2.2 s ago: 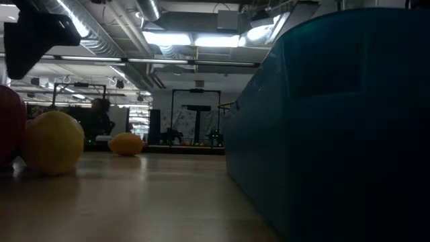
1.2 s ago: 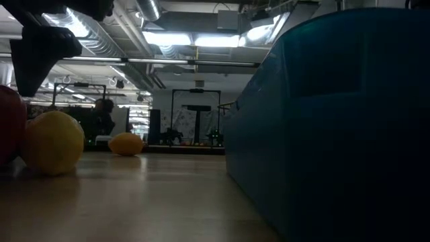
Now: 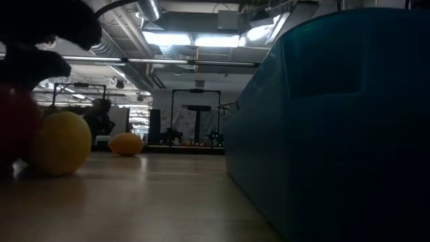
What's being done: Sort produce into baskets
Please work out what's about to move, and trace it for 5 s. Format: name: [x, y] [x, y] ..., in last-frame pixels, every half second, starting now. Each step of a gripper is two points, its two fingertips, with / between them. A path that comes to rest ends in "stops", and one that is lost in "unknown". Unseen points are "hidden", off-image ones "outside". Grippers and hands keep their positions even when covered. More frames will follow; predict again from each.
red pomegranate: [8, 126] [62, 54] [209, 31] [257, 20] hidden hidden hidden hidden hidden hidden hidden
yellow lemon: [59, 143] [120, 147] stops
robot's left gripper: [2, 119]/outside [81, 66]/[55, 30] [231, 34]/[240, 6] [247, 32]/[260, 12] [253, 68]/[269, 49] [228, 68]/[242, 52] [100, 67]/[108, 53] [31, 67]/[37, 63] outside outside outside
robot's right gripper: [347, 52]/[336, 71] [347, 52]/[336, 71] [347, 52]/[336, 71] [347, 52]/[336, 71] [346, 52]/[336, 71] [347, 52]/[336, 71] [347, 51]/[336, 71] [348, 44]/[336, 65] [350, 29]/[338, 51] stops

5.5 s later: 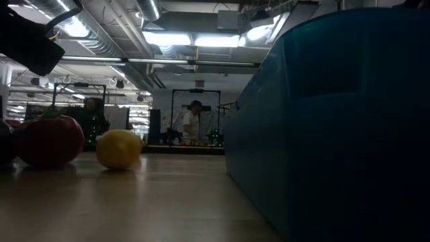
robot's left gripper: outside outside outside outside outside outside outside outside [39, 134]/[39, 134] [231, 47]/[231, 46] [288, 22]/[289, 21]
robot's right gripper: [350, 26]/[338, 48] [350, 26]/[338, 48] [350, 28]/[338, 50] [350, 28]/[338, 50] [350, 29]/[338, 50] [350, 29]/[338, 51] [350, 29]/[338, 51] [350, 29]/[338, 51] [350, 29]/[338, 50] [350, 28]/[338, 51] [352, 26]/[343, 58]

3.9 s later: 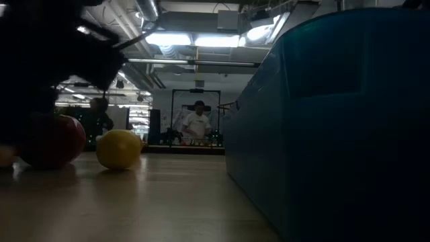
robot's left gripper: [7, 145]/[7, 145] [192, 59]/[192, 59] [280, 24]/[281, 23] [321, 27]/[322, 27] [334, 49]/[335, 49] [334, 53]/[335, 52] [334, 53]/[335, 52] [333, 57]/[335, 56] [331, 58]/[336, 56] [329, 58]/[342, 50] [328, 58]/[340, 52]
robot's right gripper: [350, 29]/[338, 50] [350, 29]/[338, 51] [351, 26]/[342, 58] [352, 27]/[345, 60] [347, 37]/[343, 70] [345, 38]/[341, 71] [339, 42]/[336, 76] [336, 53]/[335, 78] [336, 61]/[335, 71] [367, 51]/[364, 63] [409, 74]/[405, 87]

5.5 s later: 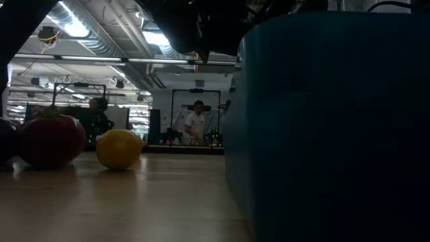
green grape bunch: hidden hidden hidden hidden hidden hidden hidden hidden hidden [48, 104] [172, 49]
robot's left gripper: [328, 61]/[340, 54] [298, 60]/[307, 52] [136, 53]/[139, 33] outside outside outside outside outside outside [11, 131]/[19, 127] [226, 51]/[233, 35]
robot's right gripper: [408, 81]/[404, 94] [393, 33]/[387, 47] [388, 29]/[378, 51] [378, 24]/[362, 65] [378, 25]/[362, 65] [378, 25]/[361, 65] [378, 25]/[362, 65] [377, 26]/[361, 66] [378, 26]/[361, 66] [378, 26]/[360, 66] [358, 36]/[346, 72]

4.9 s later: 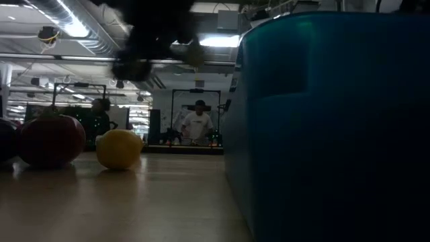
green grape bunch: [158, 55] [230, 23] [283, 6] hidden hidden hidden hidden hidden hidden hidden hidden
robot's left gripper: [194, 66]/[203, 50] [262, 22]/[267, 10] [302, 10]/outside [331, 22]/[339, 12] [330, 32]/[338, 24] [329, 39]/[336, 31] [329, 39]/[337, 30] [325, 44]/[339, 30] [335, 50]/[351, 32] [326, 56]/[342, 39] [259, 74]/[268, 62]
robot's right gripper: [364, 33]/[350, 70] [348, 38]/[338, 72] [348, 8]/[333, 43] [345, 9]/[332, 43] [346, 9]/[331, 43] [347, 10]/[333, 41] [342, 22]/[336, 36] [343, 27]/[340, 34] [391, 10]/[385, 18] outside outside

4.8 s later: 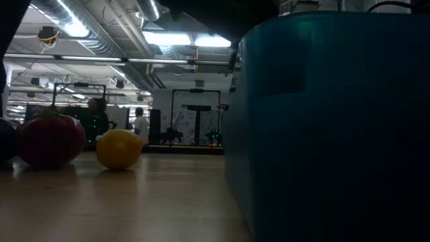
robot's left gripper: [288, 67]/[300, 53] [202, 91]/[205, 82] [156, 99]/[134, 94] [158, 97]/[139, 91] [158, 96]/[136, 91] [184, 90]/[174, 92] [177, 92]/[166, 92] [135, 113]/[101, 114] [138, 131]/[101, 135] [142, 146]/[105, 153] [142, 148]/[116, 153]

